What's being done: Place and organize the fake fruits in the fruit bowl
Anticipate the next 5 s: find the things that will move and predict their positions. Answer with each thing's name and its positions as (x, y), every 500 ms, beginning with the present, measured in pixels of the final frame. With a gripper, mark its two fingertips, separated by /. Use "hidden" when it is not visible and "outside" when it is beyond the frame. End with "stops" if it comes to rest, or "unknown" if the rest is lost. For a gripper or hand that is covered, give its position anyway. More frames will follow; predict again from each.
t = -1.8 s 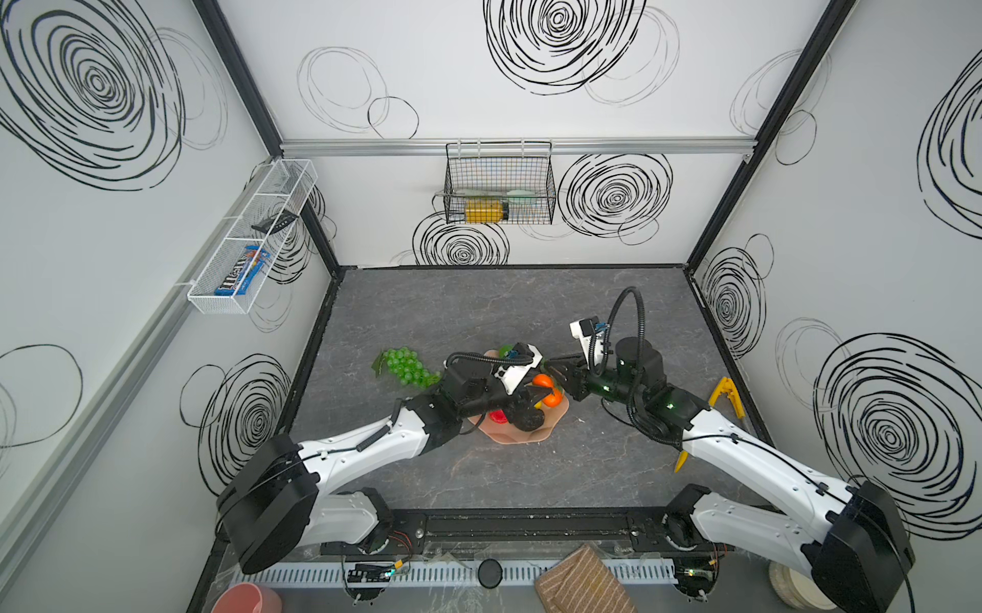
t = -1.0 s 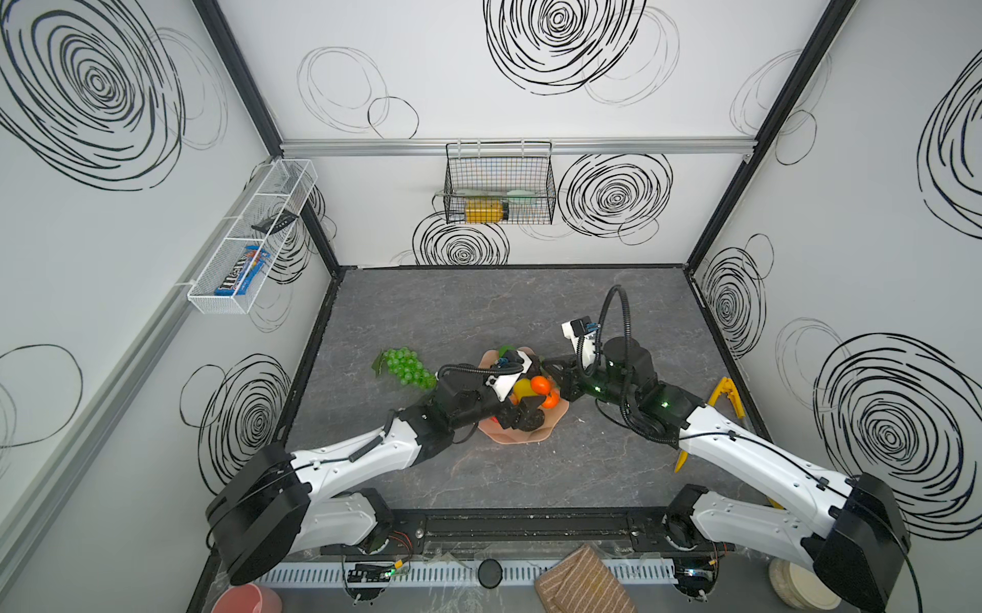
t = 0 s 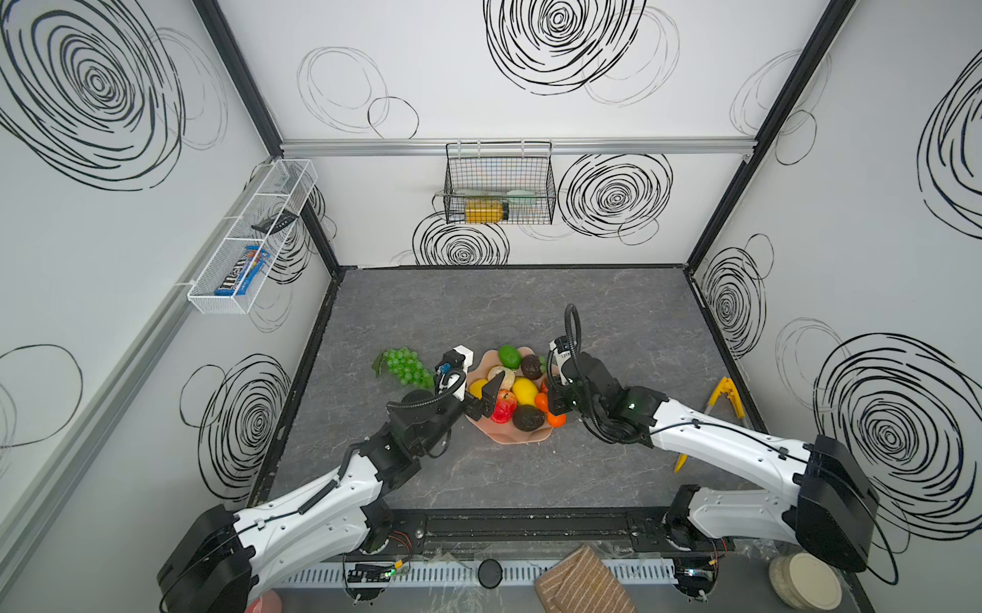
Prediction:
robot's left gripper: (473, 354)/(503, 372) (472, 354)/(503, 372) (469, 354)/(500, 370) (422, 355)/(455, 353) (355, 365)/(378, 348) (359, 375)/(379, 361) (369, 372)/(386, 362) (373, 370)/(386, 362) (381, 367)/(387, 363) (386, 358)/(387, 357) (387, 350)/(388, 349)
robot's right gripper: (546, 382)/(548, 382) (539, 381)/(543, 380) (529, 379)/(546, 373) (567, 362)/(590, 356) (572, 376)/(594, 371) (579, 378)/(601, 372) stops

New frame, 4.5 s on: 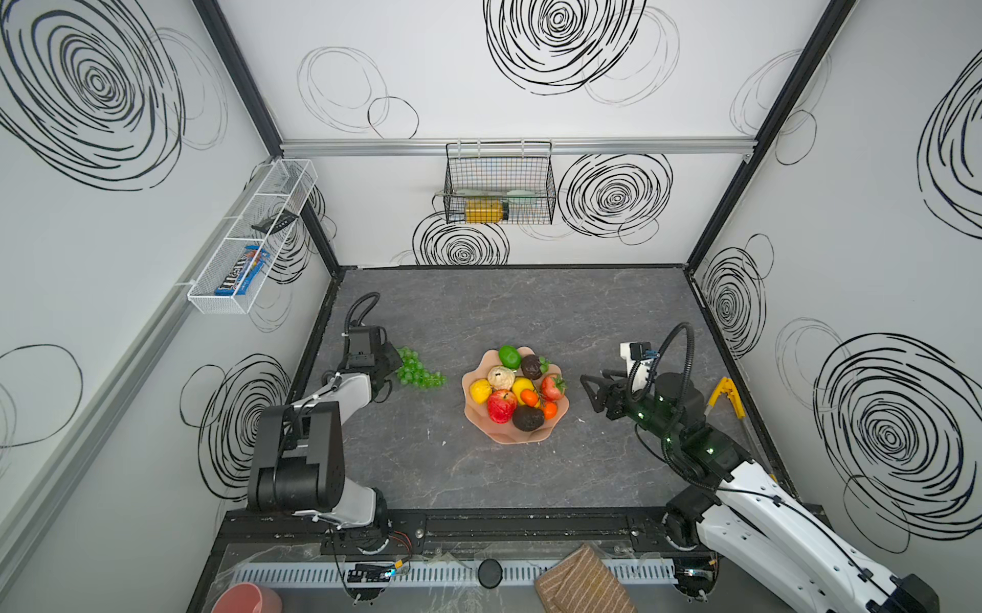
green grape bunch with leaf: (407, 368) (410, 369) (431, 346) (467, 351) (493, 369) (493, 384) (500, 400) (514, 420) (523, 421) stops
robot's left gripper: (386, 357)/(387, 357) (389, 348)/(389, 347) (428, 332)/(429, 332) (461, 331)/(462, 331) (483, 352)/(485, 352) (485, 378)/(486, 378) (492, 392)/(493, 392) (509, 419)/(510, 420) (519, 416)/(520, 416) (523, 410)/(529, 413) (522, 405)/(537, 412)

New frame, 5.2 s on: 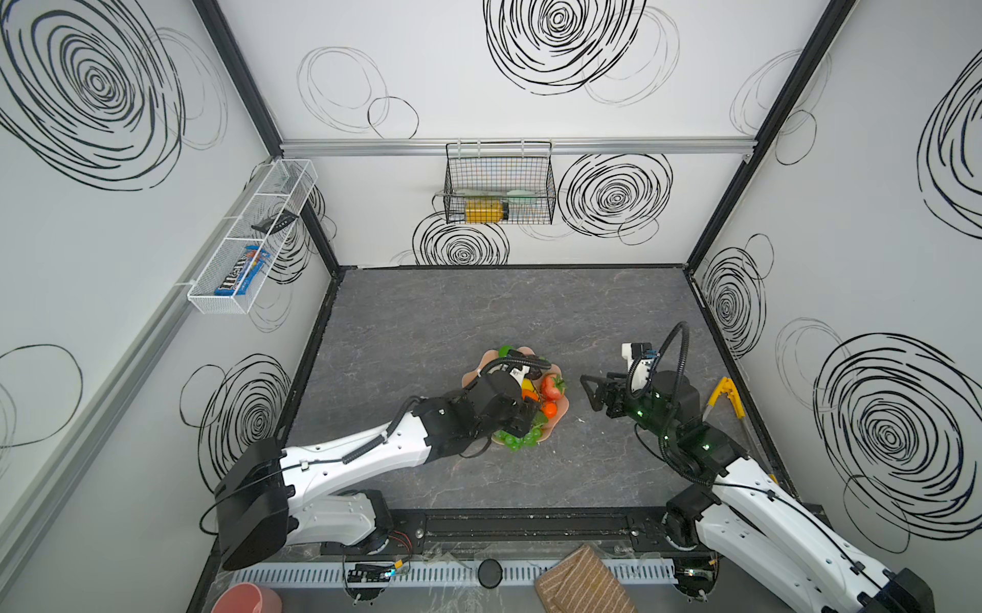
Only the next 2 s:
robot's left gripper: (519, 397)/(539, 406) (484, 349)/(511, 352) (377, 351)/(414, 336) (373, 351)/(410, 345) (379, 351)/(416, 348)
robot's right gripper: (581, 378)/(607, 376) (587, 365)/(618, 366) (611, 345)/(646, 353) (622, 345)/(661, 351) (624, 351)/(663, 352)

